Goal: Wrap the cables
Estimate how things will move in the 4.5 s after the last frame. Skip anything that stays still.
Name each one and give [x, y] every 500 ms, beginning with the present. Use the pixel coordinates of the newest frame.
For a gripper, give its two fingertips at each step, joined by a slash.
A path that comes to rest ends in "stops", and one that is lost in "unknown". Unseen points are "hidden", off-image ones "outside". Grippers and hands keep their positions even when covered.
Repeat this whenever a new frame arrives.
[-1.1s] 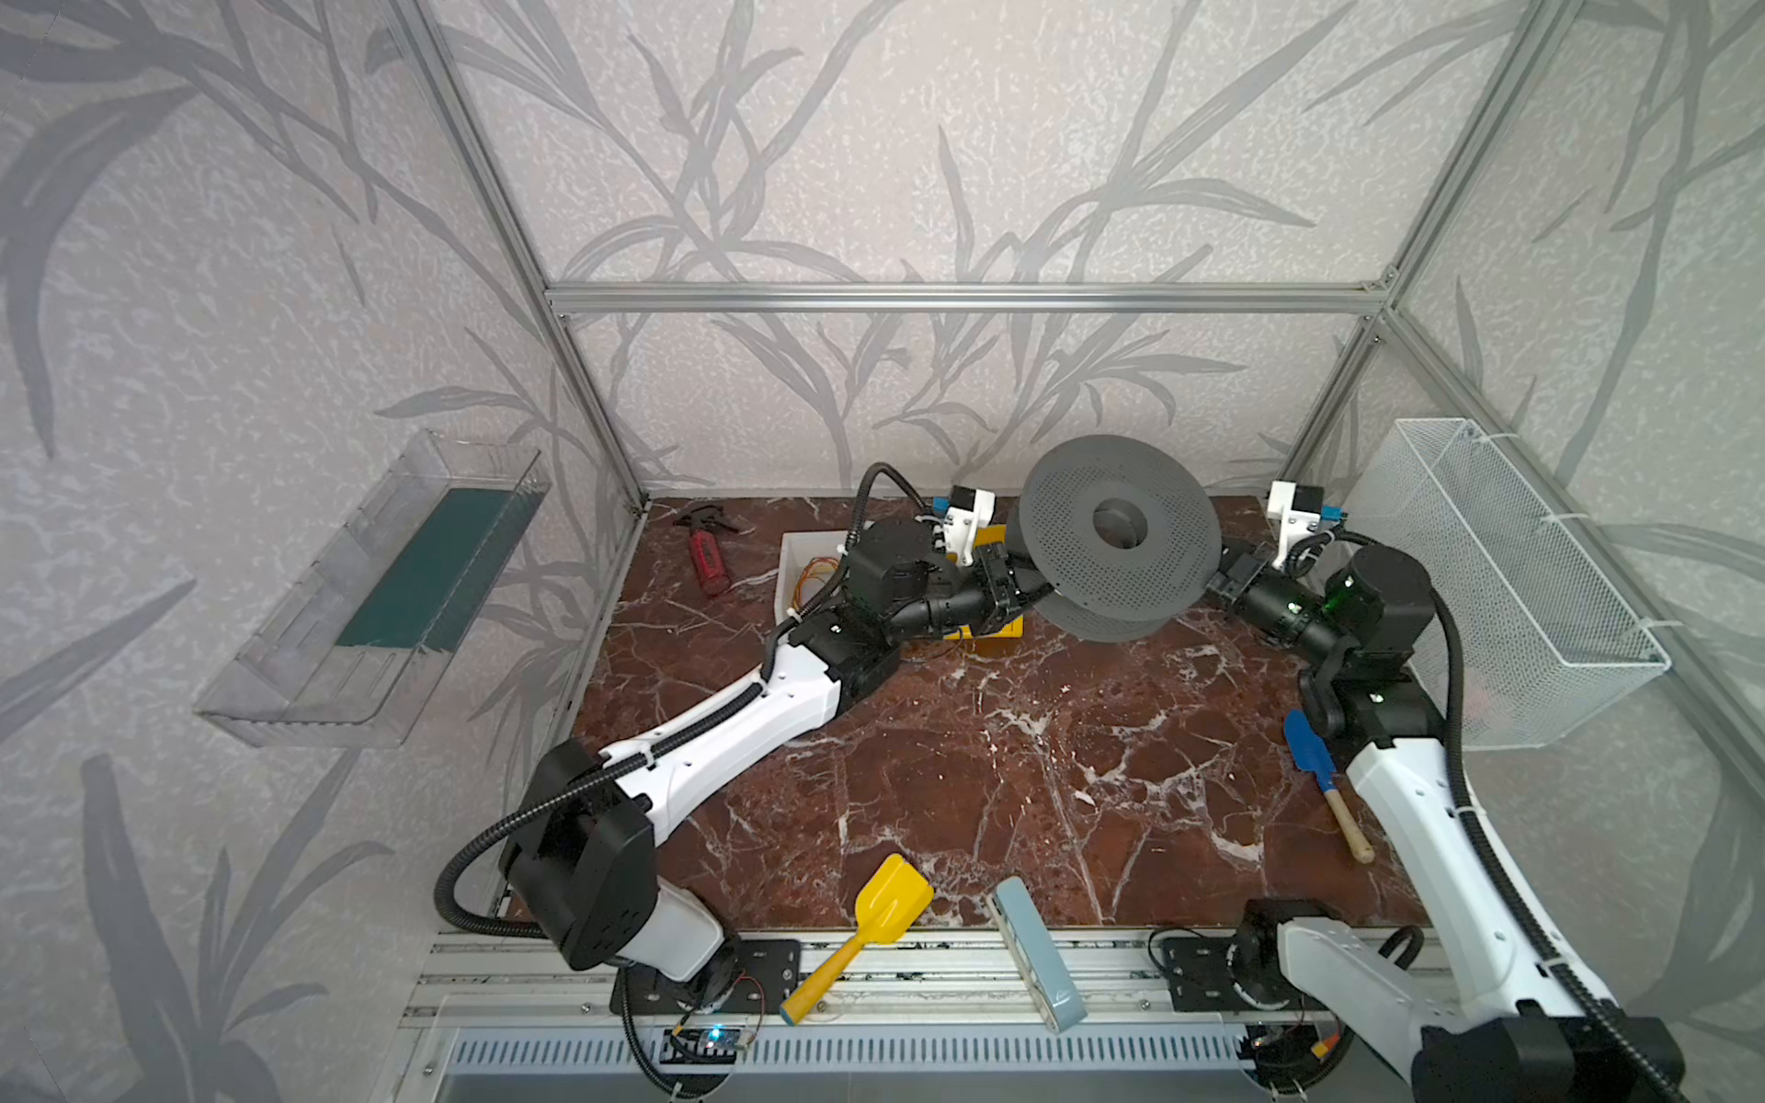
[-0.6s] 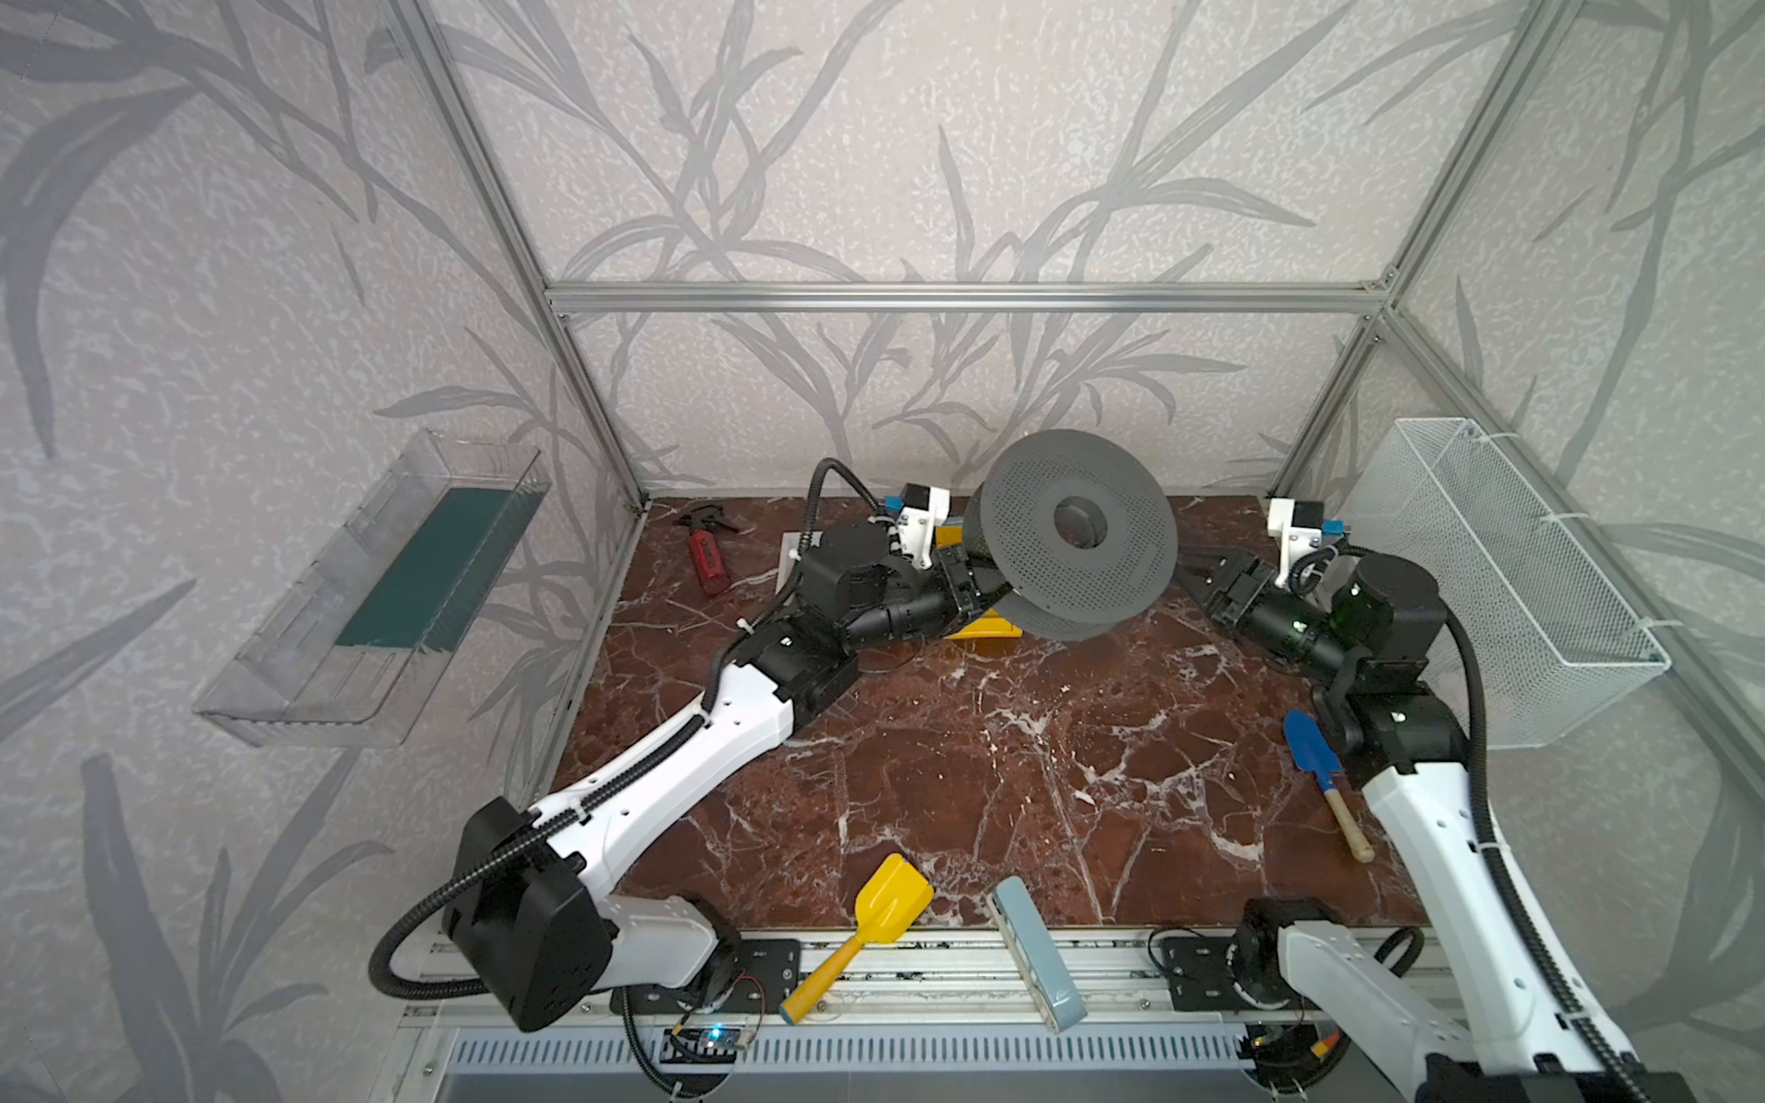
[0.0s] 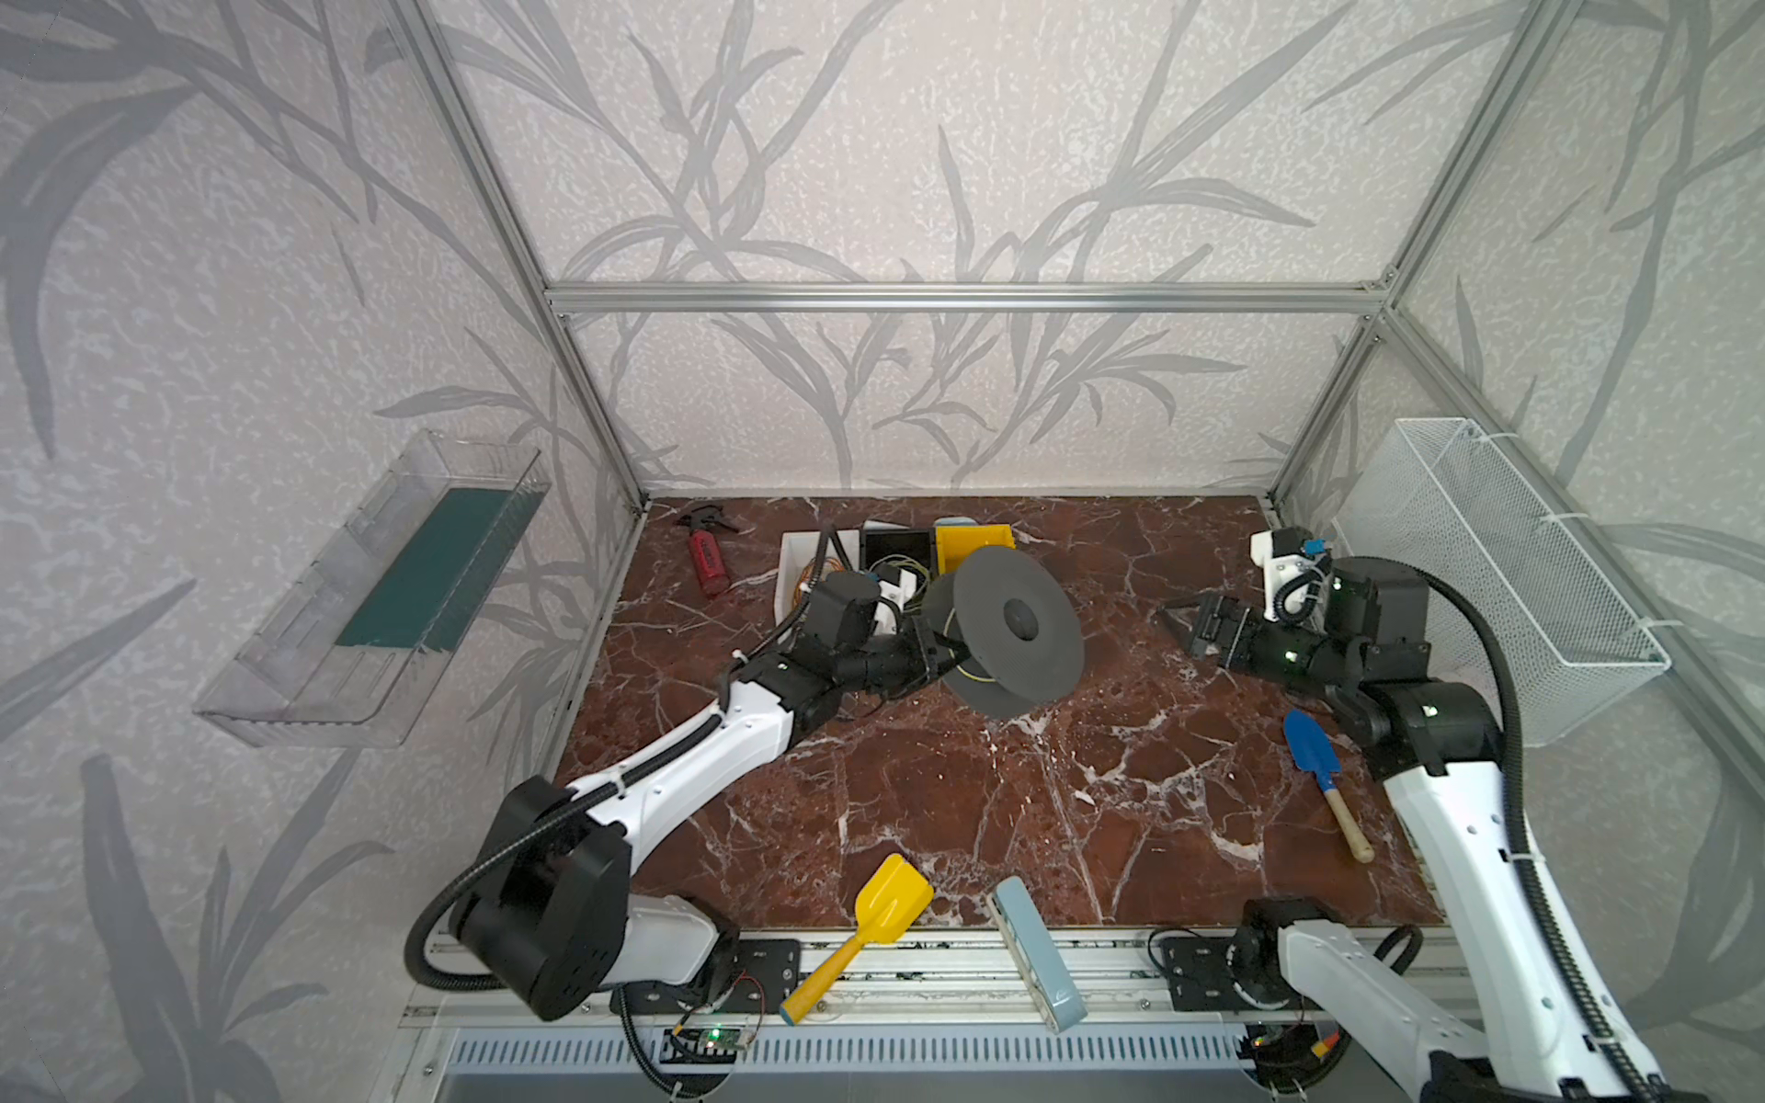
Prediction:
grey cable spool: [1004, 631] [1107, 657] [1149, 605] stops
robot's left gripper: [967, 655]/[969, 654] [1072, 663]/[1073, 663] [1122, 617]/[1123, 616] [1101, 636]/[1117, 626] [1068, 627]/[1110, 604] [943, 635]/[1007, 622] [714, 668]/[785, 656] [686, 662]/[755, 649] [682, 652]/[749, 637] [690, 646]/[757, 634]
robot's right gripper: [1158, 608]/[1210, 623] [1141, 627]/[1216, 621] [1134, 622]/[1209, 614] [1133, 624]/[1205, 615] [1130, 627]/[1202, 616] [1141, 628]/[1219, 615] [1169, 630]/[1243, 629] [1153, 649]/[1221, 647] [1141, 640]/[1207, 637] [1136, 639]/[1202, 635]

